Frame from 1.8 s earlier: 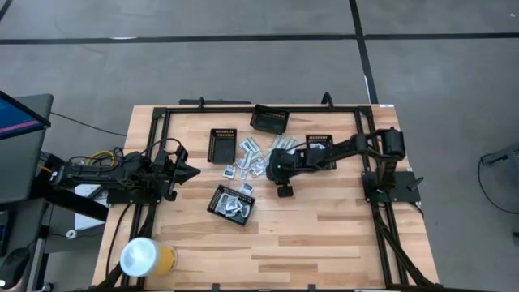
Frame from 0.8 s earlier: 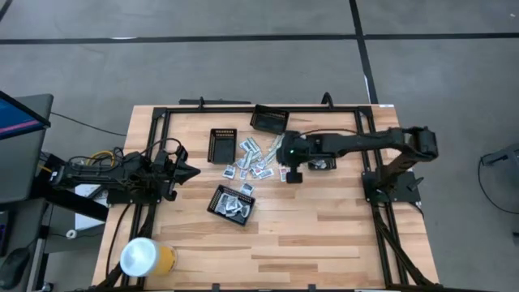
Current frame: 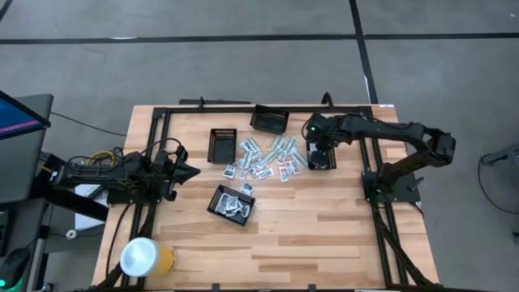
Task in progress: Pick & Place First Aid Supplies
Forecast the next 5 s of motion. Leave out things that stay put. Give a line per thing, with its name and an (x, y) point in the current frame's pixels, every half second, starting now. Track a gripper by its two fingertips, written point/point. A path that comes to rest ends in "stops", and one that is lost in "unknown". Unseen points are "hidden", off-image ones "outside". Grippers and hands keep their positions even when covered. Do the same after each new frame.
robot's right gripper: (318, 146)/(318, 146) (316, 150)/(318, 147) (306, 152)/(308, 149) (293, 161)/(293, 158) (292, 167)/(292, 163) (294, 169)/(294, 166) (294, 177)/(294, 174) (294, 179)/(294, 175) (292, 180)/(292, 180) (272, 172)/(272, 172) (278, 169)/(278, 166)

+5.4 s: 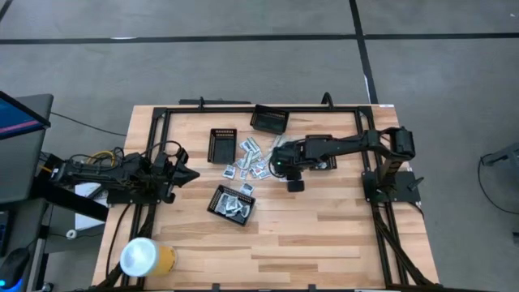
robot's right gripper: (287, 174)/(286, 167) (290, 175)/(290, 173) (284, 164)/(284, 164) (282, 160)/(282, 160) (277, 142)/(277, 142) (273, 118)/(273, 117) (274, 112)/(274, 112) (273, 114)/(274, 110) (270, 126)/(272, 122) (274, 163)/(274, 159) (278, 179)/(277, 175)

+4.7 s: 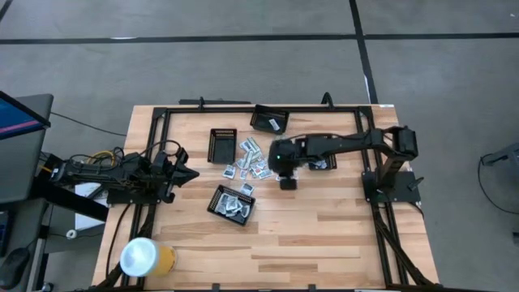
small red and white sachet: (281, 174) hidden hidden hidden hidden hidden hidden hidden hidden (271, 124) hidden
robot's left gripper: (199, 174)/(199, 174) (199, 174)/(199, 174) (199, 174)/(199, 174) (199, 174)/(199, 174) (199, 174)/(199, 174) (200, 167)/(200, 168) (200, 163)/(200, 164) stops
robot's right gripper: (275, 172)/(275, 168) (279, 180)/(278, 176) (279, 180)/(278, 176) (282, 181)/(282, 179) (281, 180)/(281, 180) (276, 178)/(276, 178) (266, 163)/(266, 163) (262, 130)/(262, 130) (267, 109)/(267, 109) (270, 109)/(271, 106) (266, 118)/(266, 116)

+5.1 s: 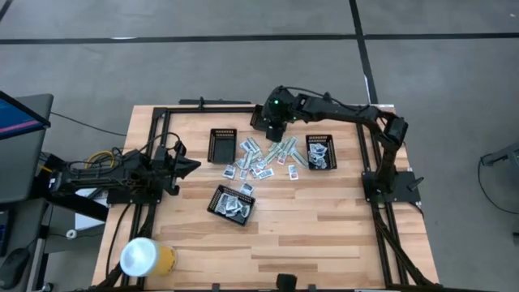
robot's right gripper: (265, 121)/(266, 120) (264, 136)/(264, 134) (269, 144)/(269, 143) (291, 155)/(291, 153) (290, 168)/(290, 166) (291, 178)/(290, 173) (294, 179)/(293, 174) (293, 177)/(293, 177) (286, 169)/(286, 169) (286, 161)/(286, 161) (290, 183)/(289, 177)

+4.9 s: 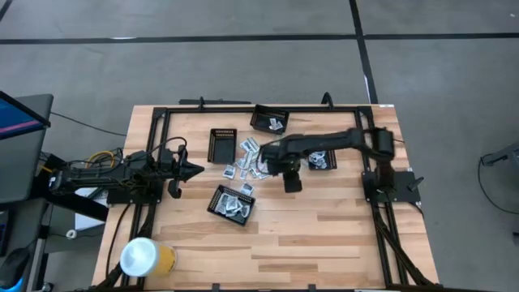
small red and white sachet: hidden hidden hidden (272, 134) (269, 129) hidden hidden hidden hidden (281, 124) (281, 124)
robot's right gripper: (289, 179)/(288, 174) (291, 184)/(290, 180) (284, 165)/(284, 165) (278, 142)/(278, 142) (277, 137)/(277, 137) (268, 126)/(268, 125) (275, 120)/(275, 119) (274, 132)/(274, 129) (272, 143)/(272, 140) (287, 139)/(288, 136) (291, 142)/(292, 138)

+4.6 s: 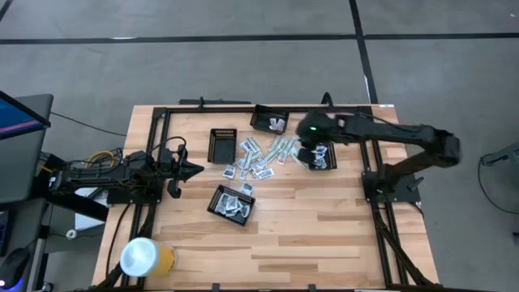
small red and white sachet: (282, 157) hidden hidden hidden hidden hidden hidden (277, 148) (276, 147) (276, 135) (275, 125)
robot's right gripper: (297, 140)/(299, 137) (286, 147)/(287, 144) (277, 162)/(278, 158) (278, 165)/(278, 162) (279, 165)/(280, 158) (280, 172)/(282, 167) (281, 171)/(281, 171) (275, 156)/(275, 156) (275, 152)/(275, 152) (275, 139)/(275, 139) (278, 119)/(278, 119)

